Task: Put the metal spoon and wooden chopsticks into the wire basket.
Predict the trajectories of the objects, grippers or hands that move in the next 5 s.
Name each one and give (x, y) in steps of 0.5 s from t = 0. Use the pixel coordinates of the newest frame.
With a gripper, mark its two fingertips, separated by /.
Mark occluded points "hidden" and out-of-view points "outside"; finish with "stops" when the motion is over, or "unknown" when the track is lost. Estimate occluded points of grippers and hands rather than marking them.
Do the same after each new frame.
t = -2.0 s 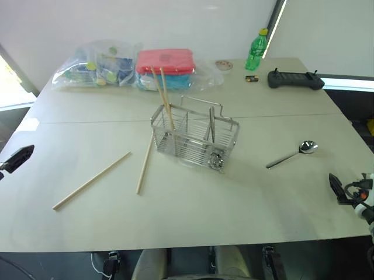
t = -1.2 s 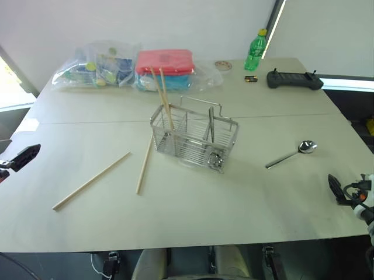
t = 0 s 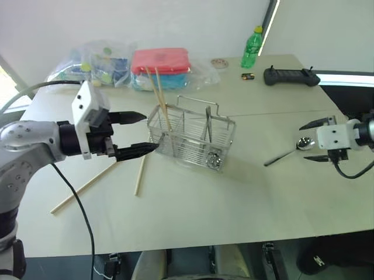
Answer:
metal spoon: (293, 153) (293, 153) (293, 153) (293, 153) (293, 153) (289, 149) (289, 150) (285, 147) (280, 143) (257, 104) (225, 61)
left gripper: (147, 117)/(160, 145) (150, 116)/(164, 145) (147, 110)/(164, 137) (146, 103)/(164, 131) (149, 104)/(167, 132) (149, 104)/(167, 133) (148, 100)/(167, 129) (148, 99)/(166, 129) (147, 99)/(165, 129) (146, 102)/(162, 132) (146, 104)/(161, 134)
right gripper: (299, 129)/(303, 157) (286, 147)/(303, 171) (282, 142)/(298, 165) (278, 137)/(292, 159) (280, 138)/(295, 162) (287, 148)/(290, 152) (287, 149)/(290, 152) (285, 145)/(288, 148) (283, 141)/(285, 144) (253, 106)/(253, 109) (221, 68)/(219, 71)

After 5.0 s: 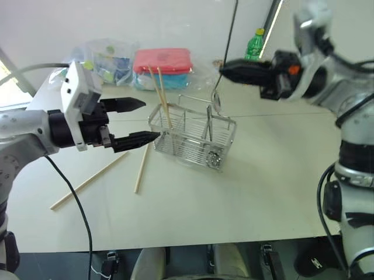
metal spoon: (225, 61) (215, 103) (210, 135) (211, 136) stops
wooden chopstick: (91, 181) (91, 181) (91, 181) (91, 181) (91, 181) (91, 181) (91, 181) (87, 180) (86, 168) (99, 135) (142, 66)
left gripper: (146, 104)/(161, 134) (150, 106)/(164, 136) (140, 106)/(156, 135) (104, 122)/(120, 142) (109, 139)/(124, 155) (113, 138)/(127, 152) (113, 139)/(127, 151) (106, 149)/(117, 161) (112, 147)/(114, 149) (110, 106)/(112, 107) (129, 18)/(133, 18)
right gripper: (221, 68)/(219, 71) (214, 98)/(211, 105) (227, 98)/(219, 123) (254, 129)/(257, 164) (254, 150)/(250, 181) (252, 152)/(247, 184) (250, 153)/(244, 185) (246, 151)/(239, 182) (246, 149)/(239, 181) (247, 149)/(240, 180) (249, 152)/(242, 182)

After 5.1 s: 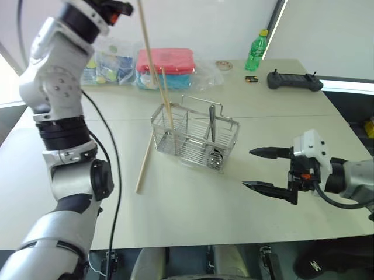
wooden chopstick: (150, 52) (166, 68) (169, 105) stops
wooden chopstick: (145, 162) (145, 162) (145, 162) (145, 162) (145, 162) (145, 162) (142, 161) (136, 157) (126, 159) (115, 156) (105, 105)
left gripper: (133, 0)/(137, 0) (167, 33)/(169, 35) (159, 28)/(182, 33) (123, 63)/(127, 67) (148, 123)/(152, 129) (154, 124)/(160, 132) (153, 126)/(161, 132) (151, 129)/(154, 131) (140, 128)/(143, 131) (124, 123)/(126, 126) (118, 119)/(120, 121)
right gripper: (249, 152)/(242, 183) (254, 149)/(244, 178) (251, 150)/(242, 180) (249, 153)/(240, 181) (247, 156)/(237, 184) (248, 156)/(237, 185) (248, 155)/(237, 184) (248, 155)/(236, 183) (245, 155)/(234, 183) (244, 149)/(235, 179) (244, 141)/(235, 172)

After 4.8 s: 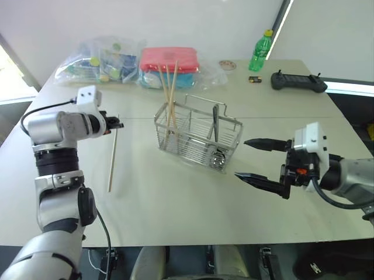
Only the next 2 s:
wooden chopstick: (113, 153) (93, 32) (171, 52) (174, 103) (167, 103)
left gripper: (118, 119)/(120, 121) outside (168, 0)/(171, 0) (168, 23)/(197, 28) (125, 114)/(134, 139)
right gripper: (243, 142)/(234, 173) (245, 138)/(235, 169) (248, 138)/(238, 167) (251, 139)/(238, 167) (261, 131)/(250, 160)

